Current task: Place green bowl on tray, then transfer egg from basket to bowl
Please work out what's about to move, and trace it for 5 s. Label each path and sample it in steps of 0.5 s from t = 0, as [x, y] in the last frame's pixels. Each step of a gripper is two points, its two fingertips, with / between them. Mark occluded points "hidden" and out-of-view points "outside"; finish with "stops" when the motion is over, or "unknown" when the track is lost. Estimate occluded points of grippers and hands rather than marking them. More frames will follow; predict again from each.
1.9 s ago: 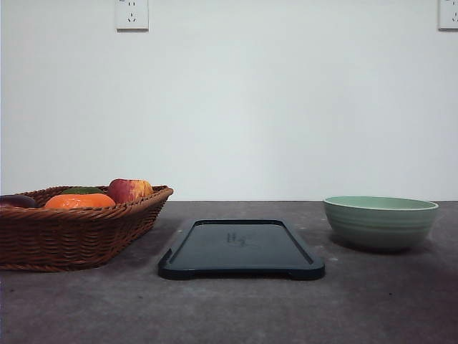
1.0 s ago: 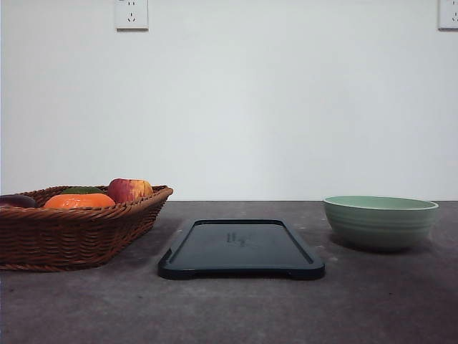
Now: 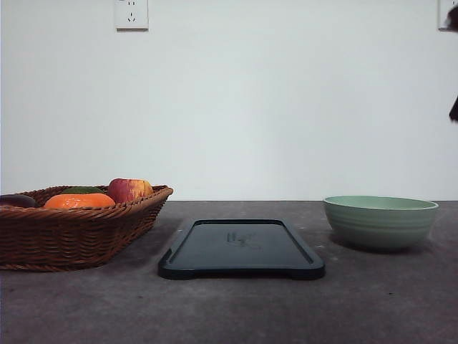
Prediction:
green bowl: [381, 223] [381, 223] [381, 223] [381, 223] [381, 223] [388, 219] [348, 164] [250, 177] [244, 215] [239, 220] [238, 221]
robot's left gripper: outside outside/[5, 129] outside/[12, 125] stops
robot's right gripper: [450, 121]/[450, 122] [443, 160]/[457, 163] [440, 149]/outside [427, 144]/[454, 150] [417, 200]/[441, 205] [437, 220]/[437, 220] [383, 156]/[383, 156] [283, 174]/[283, 174] [276, 212]/[276, 212] [254, 191]/[275, 195] [280, 140]/[301, 145]

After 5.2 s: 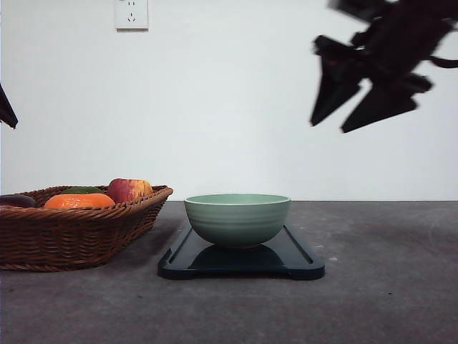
brown egg: hidden hidden hidden hidden hidden hidden hidden [130, 115] [183, 111] [227, 169] [236, 206]
robot's left gripper: outside/[12, 125] outside/[9, 128] [18, 149]/[46, 139] [79, 182]/[109, 178] [76, 225]/[106, 223] [82, 229]/[102, 228] [83, 230]/[98, 229] [91, 159]/[106, 157] [194, 108]/[206, 102] [244, 178]/[258, 175] [247, 217]/[261, 215]
robot's right gripper: [306, 126]/[327, 132] [371, 145]/[394, 151] [378, 144]/[401, 148] stops

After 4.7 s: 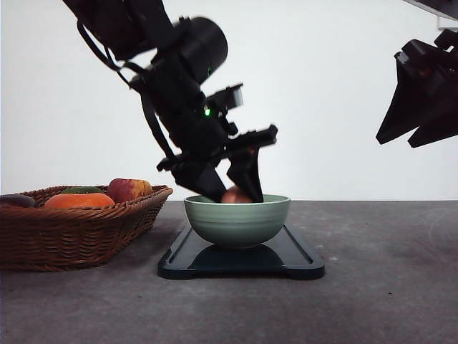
robot's left gripper: [248, 205]/[262, 203] [247, 218]/[261, 216] [242, 229]/[263, 226] [236, 219]/[269, 215] [211, 179]/[244, 172] [148, 158]/[181, 148] [24, 158]/[62, 150] [2, 155]/[5, 154] [1, 156]/[3, 156] outside outside
robot's right gripper: [376, 141]/[399, 146] [376, 141]/[399, 146] [373, 136]/[397, 141] [373, 136]/[397, 141] [373, 136]/[397, 141] [373, 136]/[397, 141] [374, 137]/[397, 142] [389, 146]/[390, 146] stops

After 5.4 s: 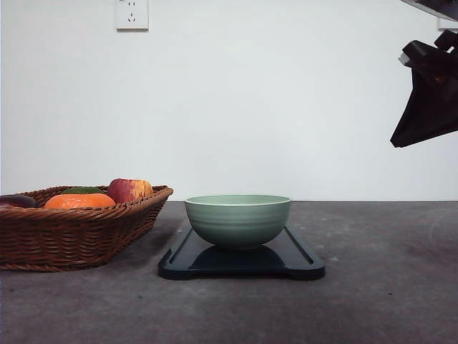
robot's right gripper: [388, 145]/[390, 145] [388, 145]/[390, 145] [410, 131]/[412, 131] outside outside outside stops

